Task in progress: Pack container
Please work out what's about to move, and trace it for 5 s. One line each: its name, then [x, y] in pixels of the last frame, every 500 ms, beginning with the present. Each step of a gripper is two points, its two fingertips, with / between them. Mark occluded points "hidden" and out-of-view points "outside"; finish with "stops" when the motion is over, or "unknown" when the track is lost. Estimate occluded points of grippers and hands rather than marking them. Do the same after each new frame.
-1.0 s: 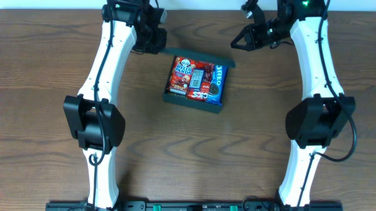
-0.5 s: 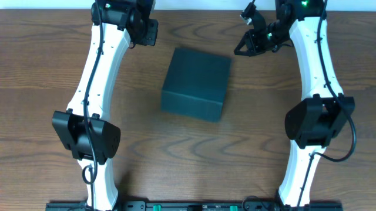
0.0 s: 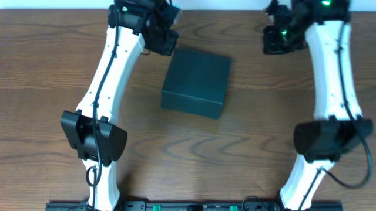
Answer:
robot's left gripper: [169, 45]/[169, 45] [187, 68]/[188, 68] [199, 76]/[200, 77] [203, 92]/[203, 93] [201, 98]/[201, 98] [201, 98]/[201, 98] [198, 82]/[199, 82] [131, 58]/[132, 58] [121, 58]/[147, 64] [121, 58]/[147, 64] [86, 44]/[122, 52]
robot's right gripper: [264, 49]/[264, 49] [277, 70]/[277, 70] [260, 122]/[260, 122] [227, 129]/[227, 129] [216, 124]/[216, 124] [215, 113]/[215, 113] [225, 108]/[225, 108] [264, 85]/[275, 86] [256, 84]/[284, 87] stops

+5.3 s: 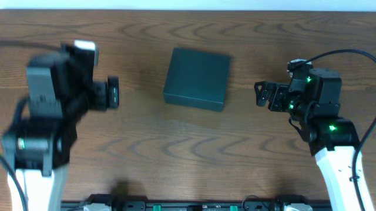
robot's left gripper: [77, 75]/[115, 80] [92, 124]/[124, 124] [89, 139]/[117, 132] [85, 140]/[113, 132] stops
robot's right gripper: [256, 84]/[285, 87] [256, 84]/[285, 87] [256, 84]/[285, 87] [256, 84]/[285, 87] [256, 84]/[285, 87] [258, 87]/[288, 89] [267, 127]/[301, 123] [255, 141]/[286, 135] [250, 145]/[279, 139] stops

